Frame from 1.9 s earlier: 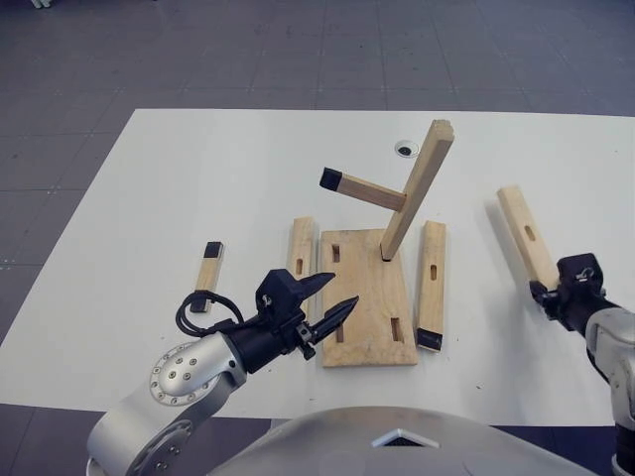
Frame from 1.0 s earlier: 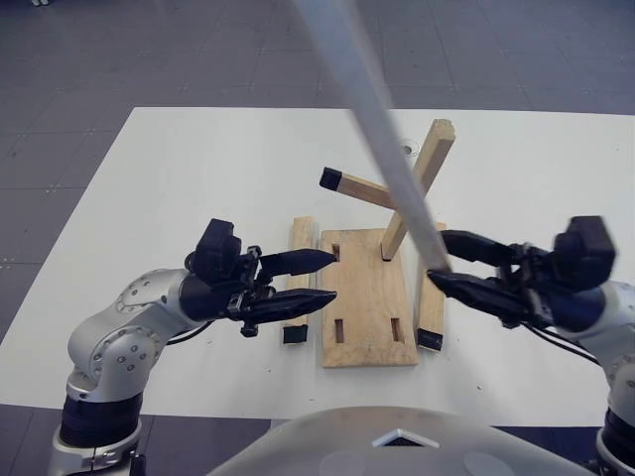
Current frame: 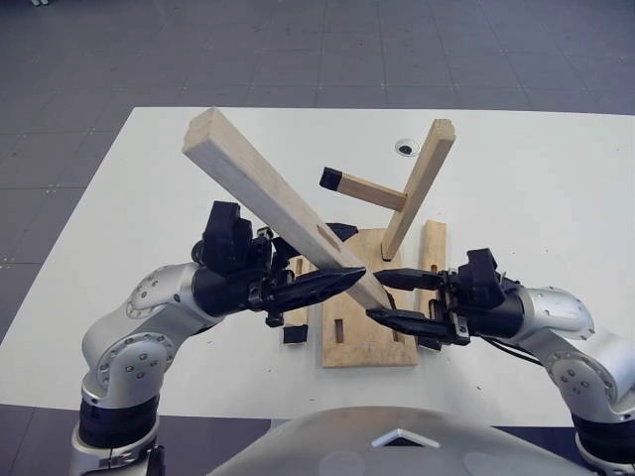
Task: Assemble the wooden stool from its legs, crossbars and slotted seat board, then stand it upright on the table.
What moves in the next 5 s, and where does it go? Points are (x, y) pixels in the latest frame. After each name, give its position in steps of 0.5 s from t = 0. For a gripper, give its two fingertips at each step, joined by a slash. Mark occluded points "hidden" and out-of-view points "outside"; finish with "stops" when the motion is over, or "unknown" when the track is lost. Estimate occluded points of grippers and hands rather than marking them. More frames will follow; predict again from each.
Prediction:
wooden stool leg: (286, 212) (279, 211) (239, 187) (273, 184) (283, 194) (281, 198) (278, 206) (291, 194) (297, 192) (300, 196) (304, 200)
left gripper: (358, 230)/(366, 270) (355, 232)/(359, 267) (296, 196)/(302, 226) (312, 190)/(316, 214) (317, 198)/(320, 219) (317, 202)/(319, 224) (315, 213)/(316, 236) (322, 206)/(323, 224) (328, 206)/(327, 226) (330, 211)/(330, 230) (332, 216)/(332, 234)
right gripper: (365, 312)/(372, 274) (371, 320)/(374, 269) (401, 323)/(411, 256) (404, 334)/(411, 266) (403, 335)/(410, 265) (402, 335)/(410, 264) (403, 335)/(411, 264) (402, 334)/(411, 264) (401, 329)/(412, 261) (392, 313)/(409, 248) (383, 297)/(406, 235)

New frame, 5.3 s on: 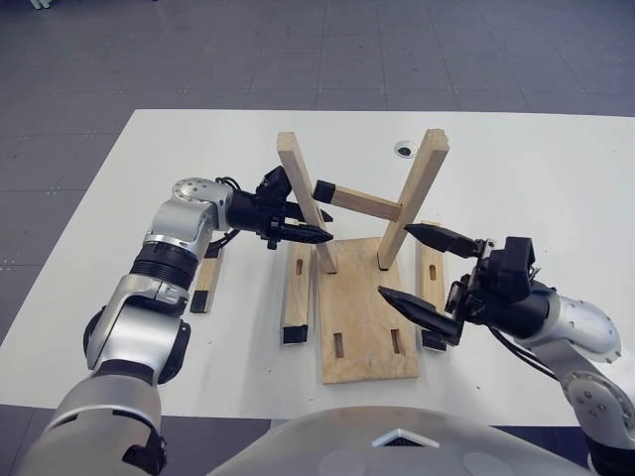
wooden stool leg: (307, 202) (308, 203) (309, 203) (312, 209) (315, 210) (320, 210) stops
wooden stool leg: (413, 197) (414, 197) (414, 197) (423, 204) (427, 206) (432, 207) stops
slotted wooden seat board: (365, 310) (368, 310) (369, 310) (373, 317) (375, 319) (378, 320) stops
short black-tipped wooden crossbar: (357, 200) (358, 200) (359, 200) (366, 210) (370, 212) (375, 213) (380, 217) (381, 216) (382, 215) (380, 218) (380, 221)
left gripper: (333, 219)/(333, 237) (334, 219)/(335, 237) (335, 219)/(336, 237) (339, 225)/(340, 243) (343, 226)/(343, 245) (346, 226)/(347, 245) stops
right gripper: (378, 288)/(404, 227) (351, 220)/(370, 209) (340, 41)/(372, 31) (346, 167)/(367, 160) (358, 124)/(383, 119) (370, 81)/(399, 79) (360, 127)/(384, 125) (350, 75)/(379, 74) (375, 27)/(408, 26) (331, 139)/(353, 136) (337, 158)/(359, 156)

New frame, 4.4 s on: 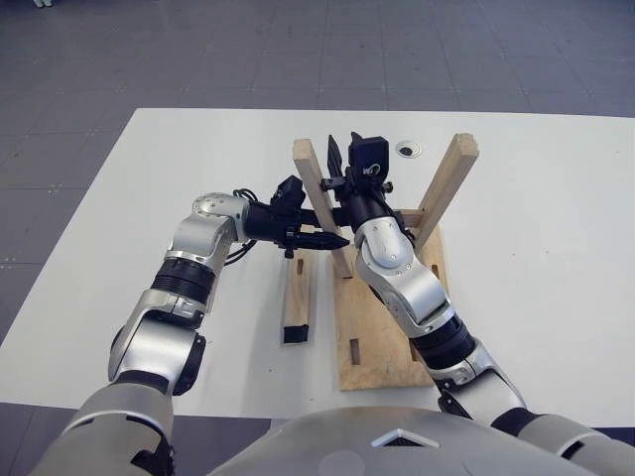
wooden stool leg: (322, 209) (324, 210) (325, 211) (327, 211) (329, 208) (331, 202) (332, 196) (332, 194) (332, 194) (333, 205) (334, 208)
wooden stool leg: (436, 203) (436, 205) (437, 207) (439, 208) (440, 204) (441, 196) (441, 188) (442, 186) (442, 186) (436, 186) (436, 187)
slotted wooden seat board: (382, 316) (382, 318) (381, 320) (382, 320) (385, 317) (387, 310) (389, 303) (390, 301) (390, 301) (400, 305) (403, 306)
left gripper: (349, 223)/(350, 242) (350, 225)/(351, 244) (350, 226)/(351, 245) (352, 227)/(353, 245) (341, 208)/(344, 233) (312, 163)/(318, 204) (282, 118)/(293, 175) (271, 25)/(323, 38) outside (331, 64)/(392, 73) (235, 110)/(296, 120)
right gripper: (329, 135)/(352, 132) (336, 154)/(358, 152) (342, 174)/(363, 172) (384, 116)/(408, 117) (455, 55)/(479, 60) (533, 69)/(550, 75) (610, 83)/(621, 89) (603, 93)/(622, 101) (572, 106)/(593, 113) (552, 125)/(572, 132) (521, 220)/(535, 213)

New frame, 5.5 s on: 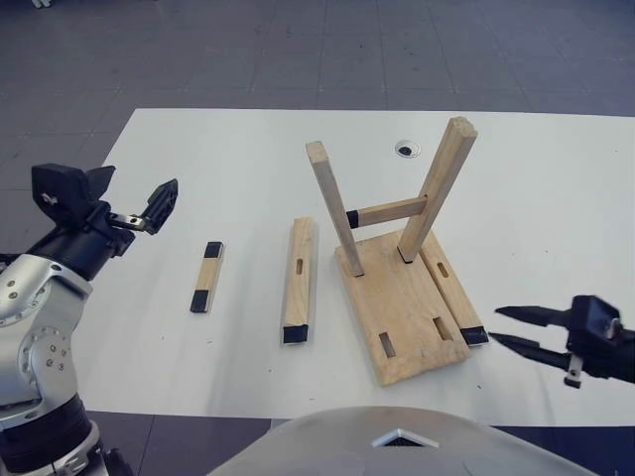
wooden stool leg: (334, 208) (334, 208) (328, 181) (327, 170) stops
wooden stool leg: (438, 188) (438, 188) (428, 170) (424, 163) stops
slotted wooden seat board: (403, 306) (403, 306) (386, 283) (380, 273) stops
short black-tipped wooden crossbar: (387, 212) (387, 212) (378, 189) (375, 179) stops
short black-tipped wooden crossbar: (206, 277) (206, 277) (206, 277) (206, 277) (206, 277) (209, 277) (235, 270) (274, 260) (308, 252) (324, 255) (341, 259)
left gripper: (114, 167)/(177, 178) (152, 168)/(209, 179) (163, 187)/(219, 196) (186, 235)/(243, 240) (185, 268)/(240, 271) (196, 280)/(236, 283) (220, 276)/(249, 280) (257, 267)/(282, 275) (289, 261)/(312, 272) (304, 263)/(327, 276) (319, 265)/(342, 280)
right gripper: (487, 333)/(494, 310) (433, 404)/(429, 349) (396, 355)/(397, 309) (378, 319)/(390, 268) (375, 303)/(398, 252) (374, 296)/(402, 246) (366, 273)/(395, 232) (352, 237)/(382, 211) (339, 208)/(368, 195) (329, 209)/(348, 199) (319, 209)/(328, 203)

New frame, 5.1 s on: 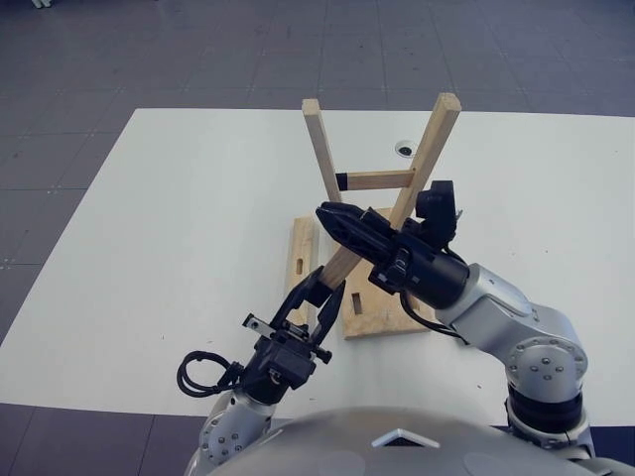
wooden stool leg: (447, 283) (447, 283) (447, 283) (447, 283) (447, 283) (447, 283) (446, 286) (446, 286) (451, 295) (468, 304) (484, 289)
short black-tipped wooden crossbar: (344, 260) (353, 248) (439, 217) (486, 219) (462, 222) (450, 238) (449, 243) (449, 249) (451, 256) (472, 264) (494, 247)
left gripper: (322, 266)/(345, 281) (316, 256)/(349, 276) (290, 247)/(324, 262) (260, 237)/(293, 246) (262, 241)/(294, 249) (259, 240)/(291, 248) (257, 241)/(290, 248) (256, 240)/(289, 248) (251, 240)/(285, 247) stops
right gripper: (316, 209)/(323, 203) (332, 190)/(339, 184) (426, 169)/(436, 164) (474, 176)/(484, 173) (448, 181)/(457, 178) (436, 198)/(444, 195) (434, 203)/(443, 199) (434, 208)/(443, 205) (434, 209)/(443, 206) (460, 215)/(471, 213) (490, 196)/(501, 195)

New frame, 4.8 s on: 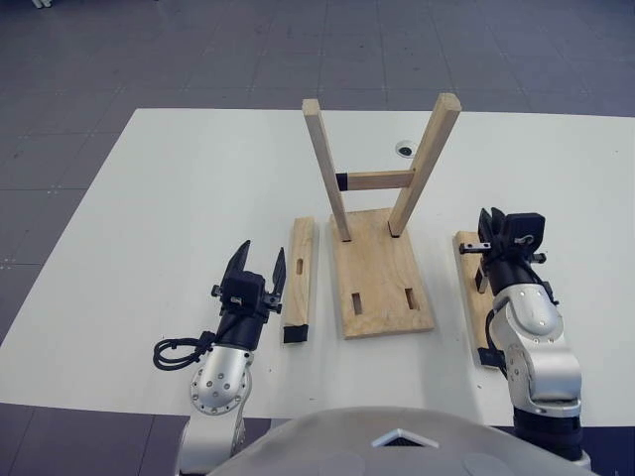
wooden stool leg: (480, 299) (489, 273) stops
short black-tipped wooden crossbar: (489, 258) (500, 230) (492, 231) (488, 232) (493, 233) (501, 235) (509, 237) (504, 236) (500, 235) stops
right gripper: (482, 208)/(493, 207) (501, 177)/(512, 176) (491, 174)/(529, 172) (486, 184)/(516, 182) (490, 191)/(506, 190) (498, 192)/(512, 191) (506, 193)/(517, 192) (501, 193)/(512, 192) (497, 193)/(507, 192) stops

